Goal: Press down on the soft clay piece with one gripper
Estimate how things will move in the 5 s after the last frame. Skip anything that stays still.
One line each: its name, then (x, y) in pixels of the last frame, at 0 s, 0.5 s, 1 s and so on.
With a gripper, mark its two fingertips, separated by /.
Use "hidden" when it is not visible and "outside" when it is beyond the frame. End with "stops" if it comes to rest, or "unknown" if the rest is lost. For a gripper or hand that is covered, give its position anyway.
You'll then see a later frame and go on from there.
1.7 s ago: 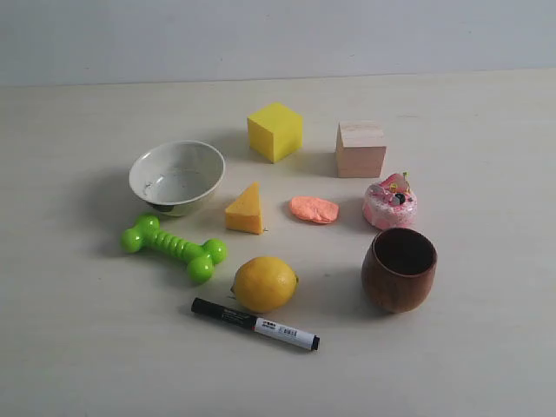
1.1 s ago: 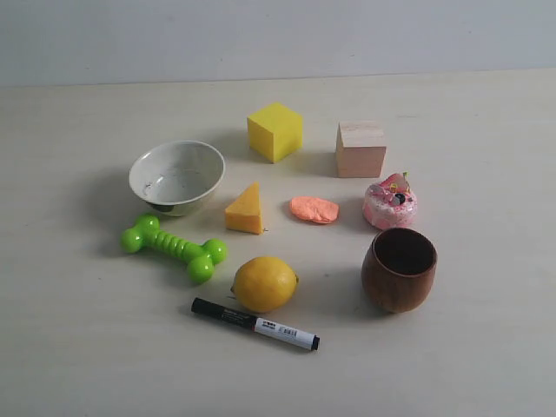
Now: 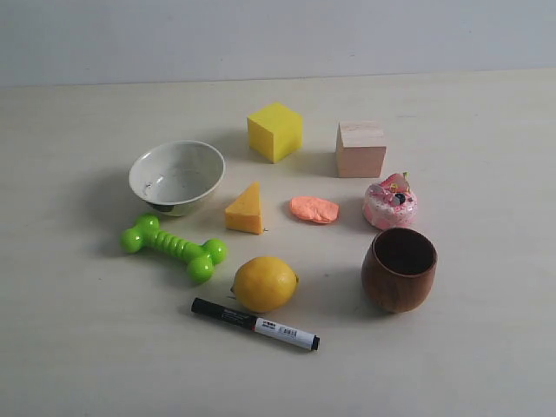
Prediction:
robot's right gripper: outside outside outside outside outside outside (427, 36)/(427, 36) (322, 109)/(322, 109) (307, 166)/(307, 166) (306, 175)/(307, 175) (310, 193)/(311, 193)

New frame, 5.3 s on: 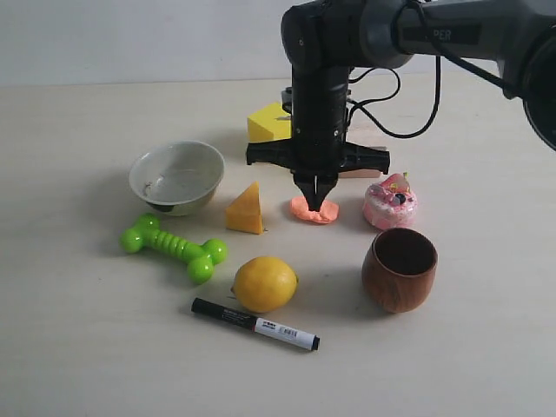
robot's right gripper: (314, 208)/(315, 208) (309, 215)/(309, 216) (306, 218)/(307, 218) (306, 228)/(306, 228) (306, 229)/(306, 229) (306, 231)/(306, 231) (305, 231)/(306, 231) (305, 224)/(306, 224) (306, 217)/(306, 217) (303, 204)/(303, 204) (303, 203)/(303, 203)

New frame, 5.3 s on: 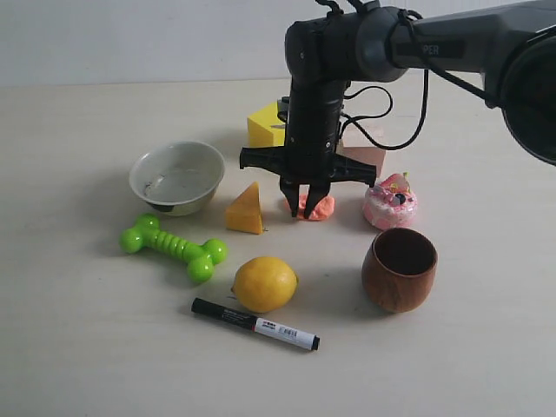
robot's right gripper: (295, 213)/(307, 215) (288, 203)/(311, 207) (328, 149)/(329, 149) (435, 117)/(436, 117) (511, 45)/(512, 45) outside outside outside outside outside outside

